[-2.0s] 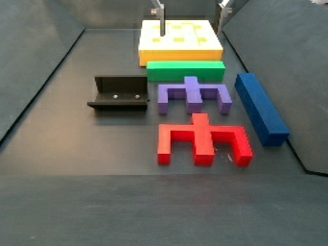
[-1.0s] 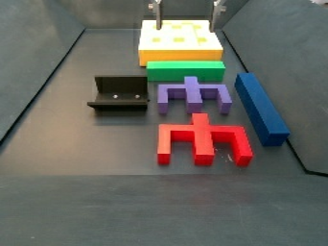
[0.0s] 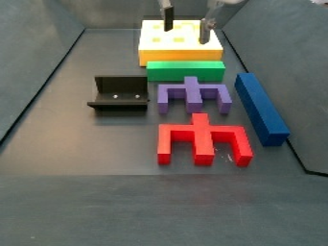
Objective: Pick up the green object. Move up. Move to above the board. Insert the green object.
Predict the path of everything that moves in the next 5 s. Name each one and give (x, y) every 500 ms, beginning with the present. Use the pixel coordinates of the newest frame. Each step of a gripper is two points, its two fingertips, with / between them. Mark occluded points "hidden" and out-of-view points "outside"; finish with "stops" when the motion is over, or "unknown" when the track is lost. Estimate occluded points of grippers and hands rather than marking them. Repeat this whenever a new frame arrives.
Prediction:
gripper: (168, 29)/(201, 41) (172, 37)/(191, 52) (177, 40)/(184, 56) (188, 42)/(190, 57) (201, 51)/(205, 66) (204, 57)/(208, 73) (201, 60)/(205, 77) (200, 62)/(205, 79) (200, 62)/(204, 80) (201, 65)/(203, 73) (201, 64)/(203, 72)

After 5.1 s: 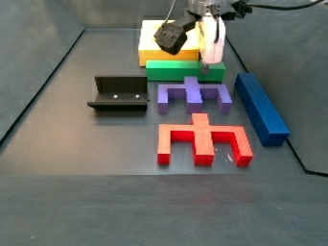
green bar: (186, 71) (187, 72) (189, 58) hidden hidden hidden hidden hidden hidden hidden hidden
gripper: (201, 65)/(202, 72) (201, 66)/(203, 73) (204, 51)/(207, 58) outside/(217, 1) outside outside outside outside outside outside outside

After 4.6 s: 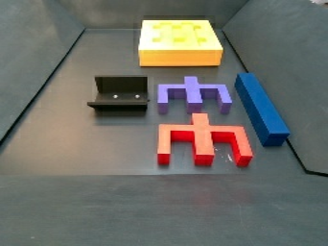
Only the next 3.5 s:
green bar: hidden hidden (166, 7) (169, 11) (174, 17) (179, 24) (187, 26) (193, 29)
gripper: outside outside outside (157, 3)/(169, 4) (158, 10)/(170, 11) (170, 14)/(182, 14) (180, 15)/(191, 16) (183, 18)/(194, 19)

